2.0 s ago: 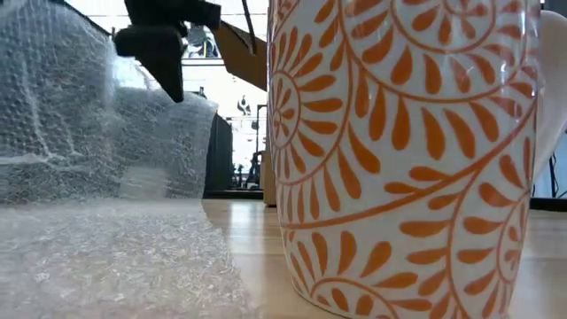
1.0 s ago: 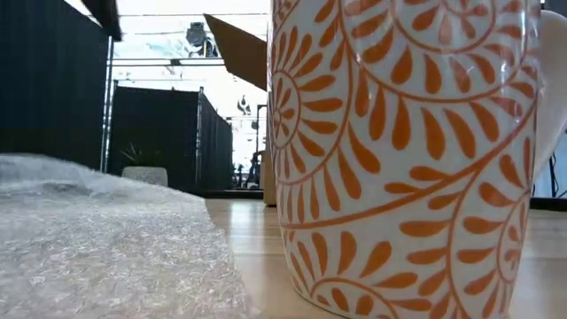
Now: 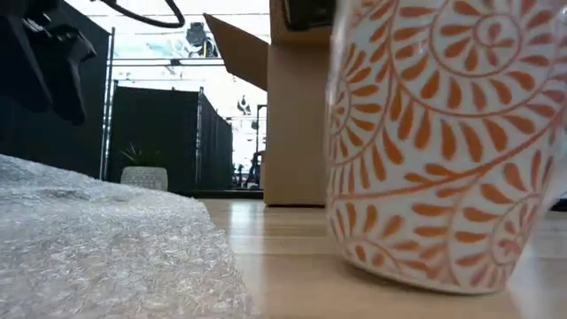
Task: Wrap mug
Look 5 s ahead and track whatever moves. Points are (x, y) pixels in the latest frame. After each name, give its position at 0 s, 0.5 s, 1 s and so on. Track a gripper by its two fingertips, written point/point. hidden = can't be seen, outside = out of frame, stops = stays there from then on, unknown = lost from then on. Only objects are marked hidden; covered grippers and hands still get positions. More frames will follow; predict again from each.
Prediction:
orange-patterned white mug: (447, 128) (477, 135) (482, 78) (464, 37) (411, 20) (380, 44) (363, 94) (376, 129) (436, 140) (490, 142) (494, 111)
bubble wrap sheet: (97, 232) (97, 232) (156, 238) (193, 241) (201, 241) (206, 241) (210, 241) (231, 242) (277, 243) (315, 244) (315, 244)
left gripper: (80, 124)/(44, 111) (92, 157)/(50, 155) (199, 194)/(175, 193) (249, 193)/(237, 195) (214, 136)/(203, 140) (182, 139)/(172, 142) (151, 180)/(142, 181) (142, 203)/(133, 202) (165, 198)/(157, 196) (183, 180)/(174, 178) (168, 135)/(160, 133)
right gripper: (425, 58)/(403, 53) (452, 84)/(421, 89) (466, 40)/(437, 44) (474, 13)/(447, 18) outside outside outside (379, 73)/(364, 74) (420, 101)/(398, 104) (461, 117)/(433, 122) (479, 77)/(451, 84)

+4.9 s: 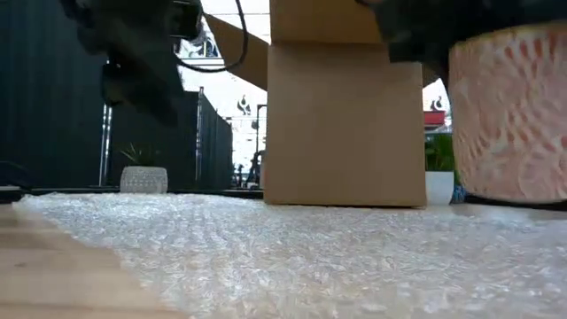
orange-patterned white mug: (516, 115) (405, 95) (436, 129) (502, 131) (496, 75) (285, 92) (263, 149) (245, 150) (235, 154) (234, 156) (232, 159)
bubble wrap sheet: (315, 244) (315, 244) (319, 243) (310, 236) (306, 237) (306, 237) (306, 237) (297, 239) stops
left gripper: (175, 125)/(167, 123) (140, 173)/(133, 170) (113, 212)/(104, 211) (62, 214)/(47, 214) (58, 191)/(40, 188) (113, 155)/(105, 154) (120, 164)/(112, 163) (122, 165)/(114, 163) (121, 164)/(114, 162) (115, 161)/(108, 159) (109, 158)/(102, 156)
right gripper: (496, 89)/(465, 97) (412, 31)/(394, 31) (430, 75)/(403, 84) (483, 89)/(447, 102) (487, 40)/(456, 53) (288, 71)/(288, 78) (268, 126)/(279, 133) (251, 127)/(267, 135) (245, 124)/(265, 131) (249, 100)/(268, 112) (254, 76)/(272, 93)

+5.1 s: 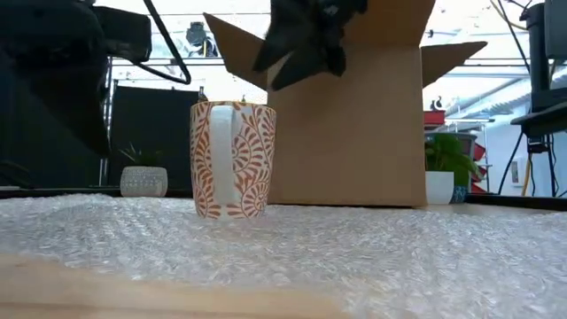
orange-patterned white mug: (232, 159) (232, 159) (232, 159) (239, 158) (246, 157) (287, 157) (307, 158) stops
bubble wrap sheet: (297, 239) (297, 239) (297, 239) (299, 237) (301, 234) (313, 235) (319, 236) (319, 236) (319, 236) (319, 234) (316, 221)
left gripper: (108, 157)/(101, 155) (106, 157)/(93, 158) (105, 158)/(85, 160) (94, 165)/(74, 164) (83, 172)/(62, 168) (141, 139)/(126, 137) (168, 129)/(158, 129) (183, 121)/(172, 127) (183, 116)/(175, 122) stops
right gripper: (255, 71)/(273, 90) (389, 135)/(370, 145) (523, 198)/(468, 200) (538, 214)/(485, 207) (554, 229)/(503, 214) (558, 175)/(508, 173) (565, 168)/(551, 170) outside outside outside outside

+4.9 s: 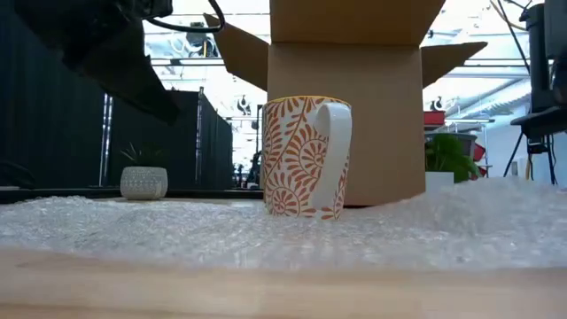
bubble wrap sheet: (319, 229) (306, 191) (261, 181) (252, 170) (252, 170) (254, 170) (254, 170) (253, 180) (236, 192) (232, 195) (238, 188)
left gripper: (179, 118)/(172, 124) (179, 118)/(172, 124) (179, 118)/(172, 124) (190, 99)/(183, 106) (260, 99)/(252, 105) (274, 103)/(264, 116) (274, 103)/(264, 116) (277, 103)/(265, 116) (280, 100)/(267, 116) (285, 96)/(268, 113) (287, 101)/(272, 116)
right gripper: outside (404, 48)/(409, 51) (353, 64)/(357, 68) (254, 87)/(260, 90) (252, 85)/(258, 90) (276, 71)/(263, 58) (335, 22)/(310, 19) (345, 85)/(310, 76) (308, 144)/(307, 117) (292, 159)/(302, 125) (320, 90)/(313, 73)

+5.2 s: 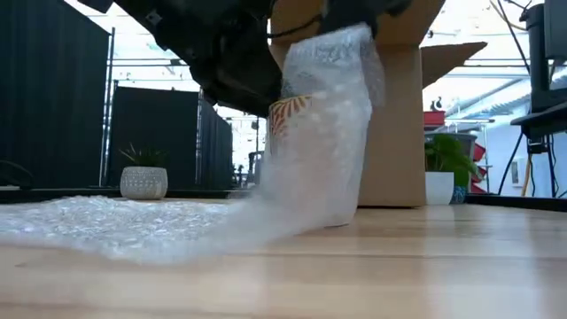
orange-patterned white mug: (310, 156) (312, 158) (327, 158) (328, 160) (328, 160) (328, 161) (330, 161) stops
bubble wrap sheet: (241, 184) (243, 192) (266, 200) (256, 200) (252, 198) (253, 197) (261, 197) (263, 192) (261, 194) (258, 195) (264, 191)
left gripper: (288, 104)/(274, 119) (285, 104)/(272, 121) (311, 99)/(289, 115) (293, 98)/(279, 108) (256, 108)/(250, 112) (284, 115)/(276, 121) (303, 107)/(292, 118) (304, 107)/(293, 120) (307, 107)/(294, 120) stops
right gripper: (335, 55)/(319, 46) (323, 90)/(315, 78) (331, 142)/(324, 115) (324, 175)/(317, 133) (319, 177)/(312, 133) (319, 178)/(314, 133) (324, 159)/(321, 119) (337, 80)/(325, 67) (338, 92)/(327, 75) (339, 103)/(329, 84) (344, 65)/(330, 62)

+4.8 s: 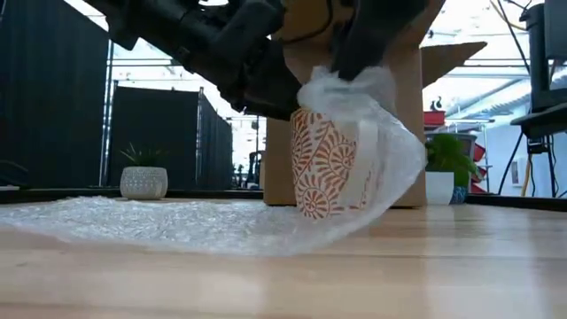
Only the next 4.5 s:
left gripper: (311, 106)/(296, 121) (311, 106)/(296, 121) (316, 106)/(298, 121) (311, 106)/(296, 121) (311, 106)/(296, 121) (311, 106)/(296, 122) (315, 106)/(299, 122) (300, 107)/(282, 122) (196, 121)/(181, 126) (113, 131)/(101, 129)
right gripper: (346, 81)/(335, 69) (341, 43)/(322, 51) (333, 168)/(326, 124) (350, 80)/(335, 71) (363, 65)/(358, 52) (363, 85)/(357, 75) (352, 97)/(339, 86) (340, 168)/(333, 125) (338, 172)/(333, 128) (336, 175)/(333, 131)

